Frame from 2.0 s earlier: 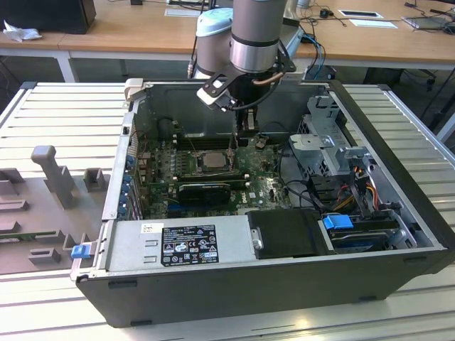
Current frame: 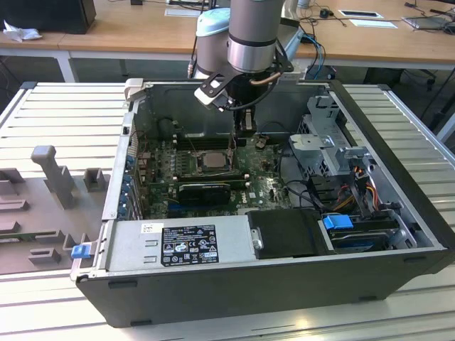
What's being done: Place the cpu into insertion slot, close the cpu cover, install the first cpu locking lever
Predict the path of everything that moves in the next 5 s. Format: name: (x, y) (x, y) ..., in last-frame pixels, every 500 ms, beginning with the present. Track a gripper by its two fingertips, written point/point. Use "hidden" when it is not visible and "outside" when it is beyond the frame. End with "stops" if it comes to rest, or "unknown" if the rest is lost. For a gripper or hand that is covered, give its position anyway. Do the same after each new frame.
metal CPU socket cover: (230, 149) (224, 151) (217, 157) (214, 160) stops

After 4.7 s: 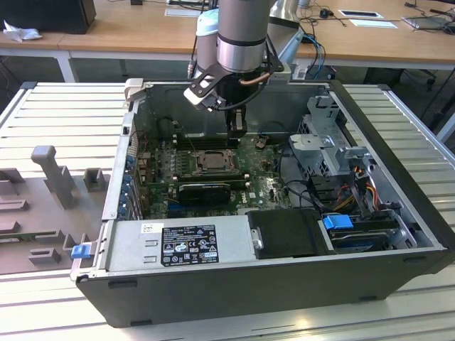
gripper: (232, 146)/(232, 146) (232, 146)/(232, 146) (231, 146)/(231, 146) (231, 147)/(231, 146) (231, 147)/(231, 146) (230, 147)/(230, 146) (230, 147)/(230, 146) (229, 147)/(229, 146) (227, 147)/(227, 146) (225, 147)/(225, 146) (223, 147)/(223, 146)

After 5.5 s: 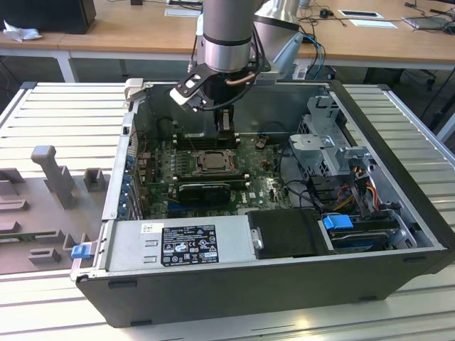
thin metal CPU locking lever: (226, 156) (226, 157) (223, 158) (221, 161) (219, 165) (218, 167) stops
gripper: (222, 147)/(222, 147) (221, 147)/(221, 147) (215, 149)/(215, 149) (215, 154)/(215, 153) (213, 158)/(213, 158) (210, 160)/(210, 160) (208, 162)/(208, 161) (208, 162)/(208, 162) (211, 162)/(211, 162) (212, 158)/(212, 157) (216, 158)/(216, 157)

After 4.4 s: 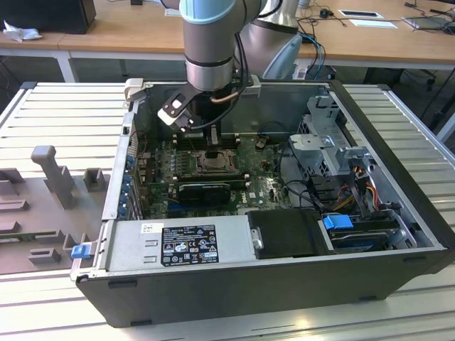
gripper: (212, 158)/(212, 158) (215, 158)/(215, 157) (218, 158)/(218, 157) (218, 157)/(218, 157) (218, 152)/(218, 152) (218, 149)/(218, 149) (219, 147)/(219, 147) stops

